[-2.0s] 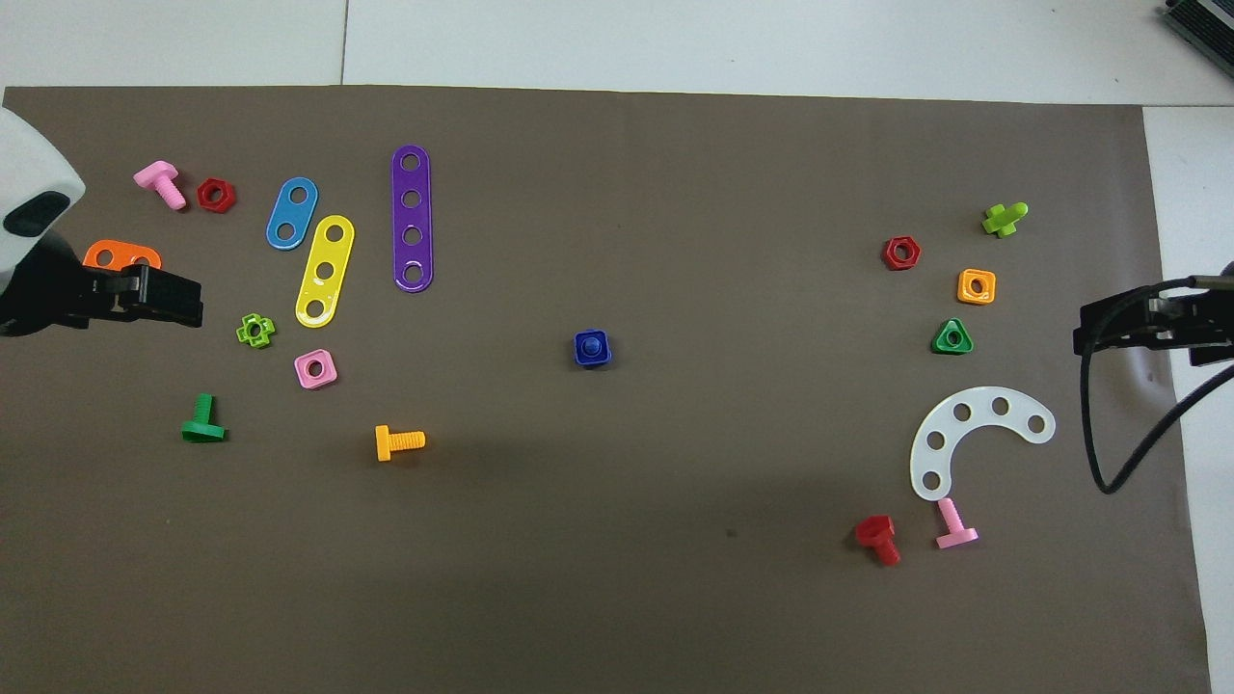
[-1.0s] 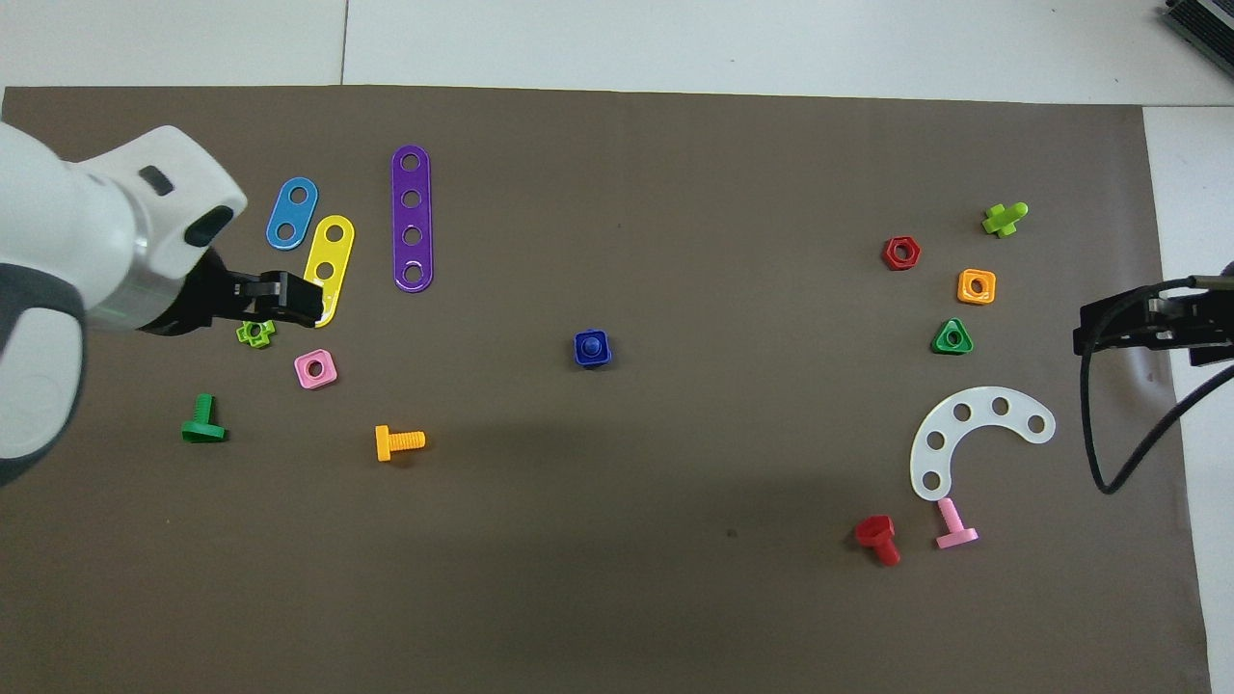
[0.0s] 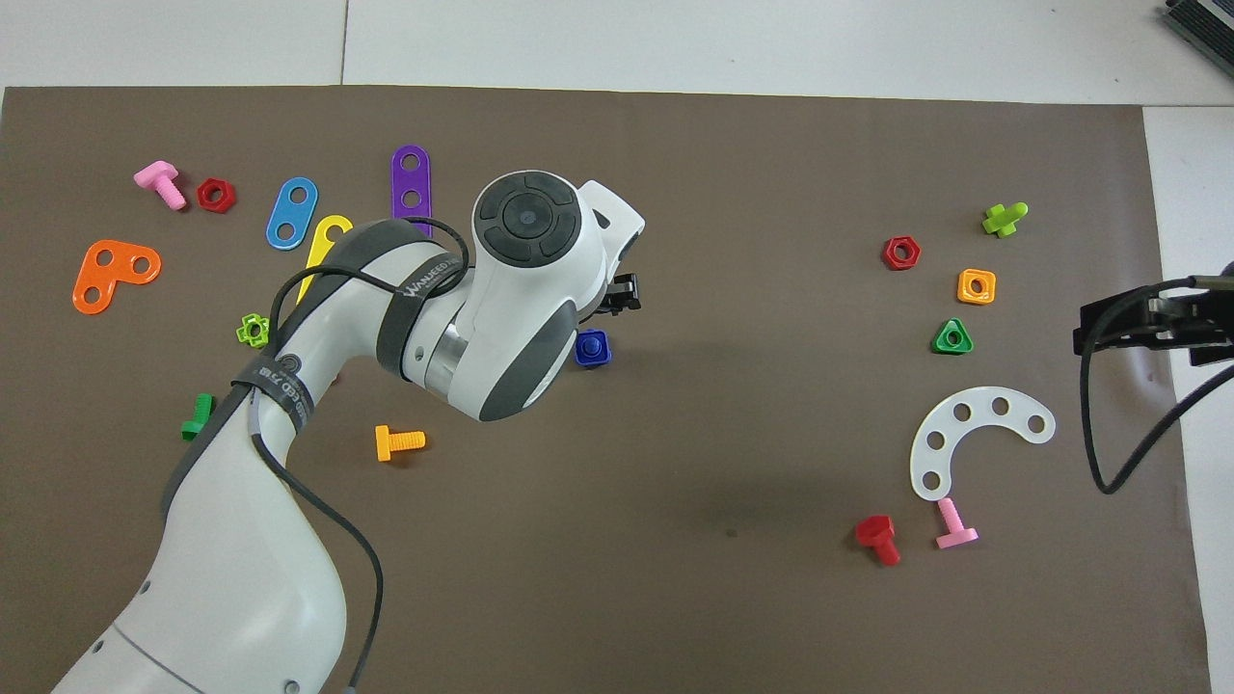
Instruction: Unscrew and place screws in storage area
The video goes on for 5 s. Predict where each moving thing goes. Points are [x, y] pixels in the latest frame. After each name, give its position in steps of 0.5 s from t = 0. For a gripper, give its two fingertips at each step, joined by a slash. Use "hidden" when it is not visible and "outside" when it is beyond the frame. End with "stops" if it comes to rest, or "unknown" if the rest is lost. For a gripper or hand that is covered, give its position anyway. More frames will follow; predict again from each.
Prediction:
blue square nut: [592, 347] [592, 347] [592, 347] hidden hidden hidden hidden hidden hidden [513, 285] [406, 306]
robot's left gripper: [609, 303]/[539, 310] [614, 313]/[550, 319] [623, 332]/[562, 335] [621, 347]/[567, 349] [613, 351]/[571, 352] [609, 349]/[574, 350] [607, 348]/[574, 350] [607, 341]/[573, 343] [603, 328]/[568, 330] [527, 286]/[491, 289] [420, 311]/[385, 308]

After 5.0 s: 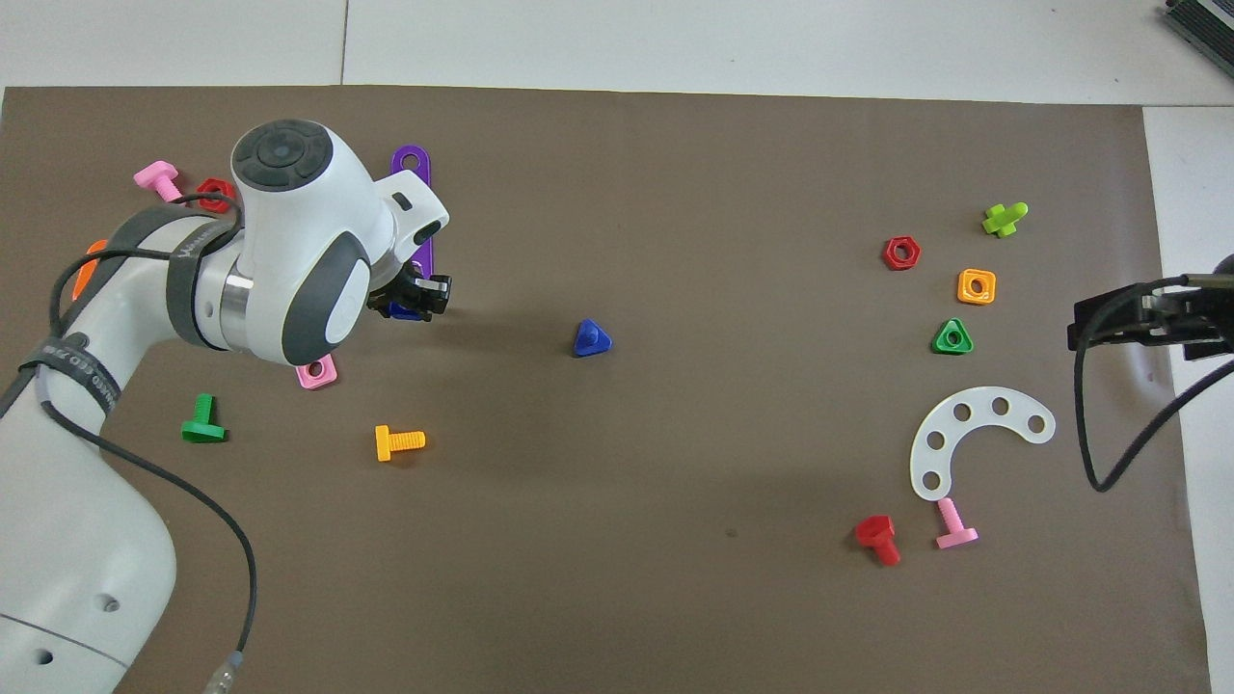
blue square nut: [407, 305] [389, 332] stops
blue triangular-head screw: [592, 339] [592, 339] [592, 339] [592, 339] hidden hidden hidden hidden [722, 255] [830, 270] [893, 306]
robot's left gripper: [425, 309]/[389, 306] [403, 335]/[362, 330] [372, 294]/[298, 289] [248, 277]/[157, 279] [156, 320]/[48, 324] [169, 304]/[63, 307] [158, 293]/[51, 300] [141, 294]/[31, 299] [150, 300]/[41, 302] [146, 313]/[39, 315] [147, 313]/[39, 316]
robot's right gripper: [1188, 347]/[1077, 338] [1034, 316]/[935, 314] [738, 311]/[660, 298] [636, 341]/[568, 334] [621, 331]/[570, 327] [608, 336]/[570, 334] [602, 338]/[579, 337] [605, 328]/[590, 326] [770, 243]/[754, 239] [881, 253]/[867, 251] [918, 302]/[904, 300]

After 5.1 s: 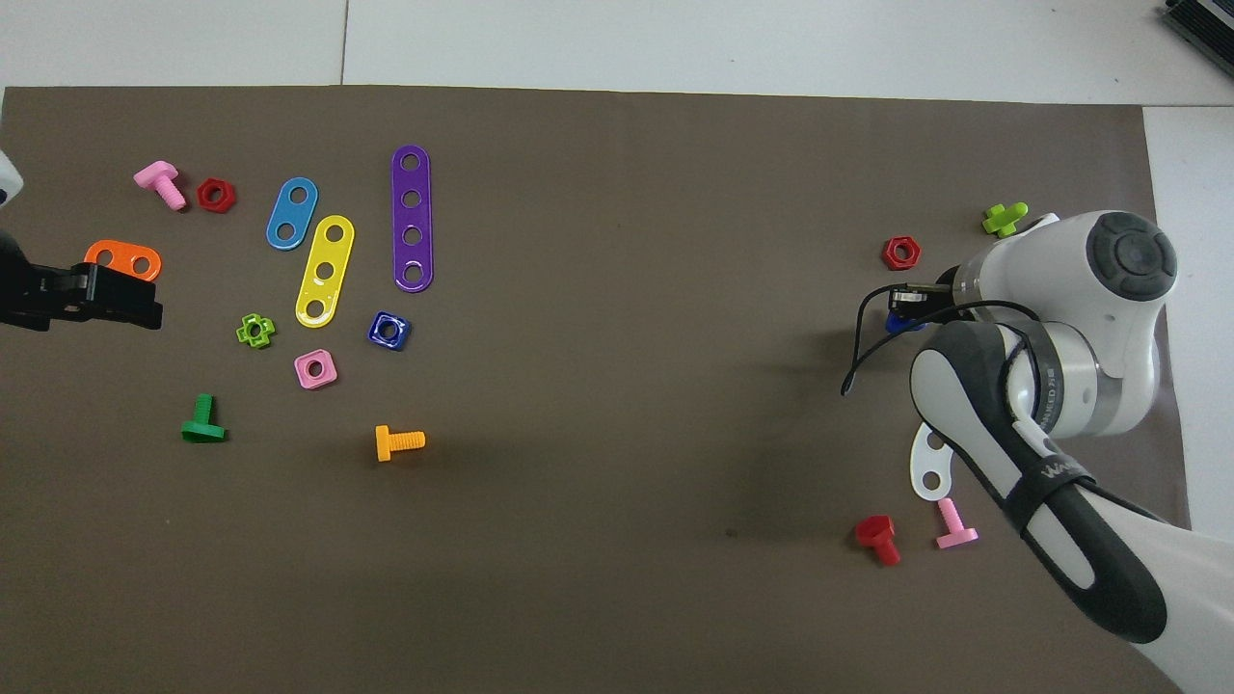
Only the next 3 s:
robot's right gripper: [917, 315]/[904, 313] [905, 331]/[891, 330] [948, 302]/[886, 295] [1100, 308]/[1010, 294] [1200, 347]/[1090, 333] stops

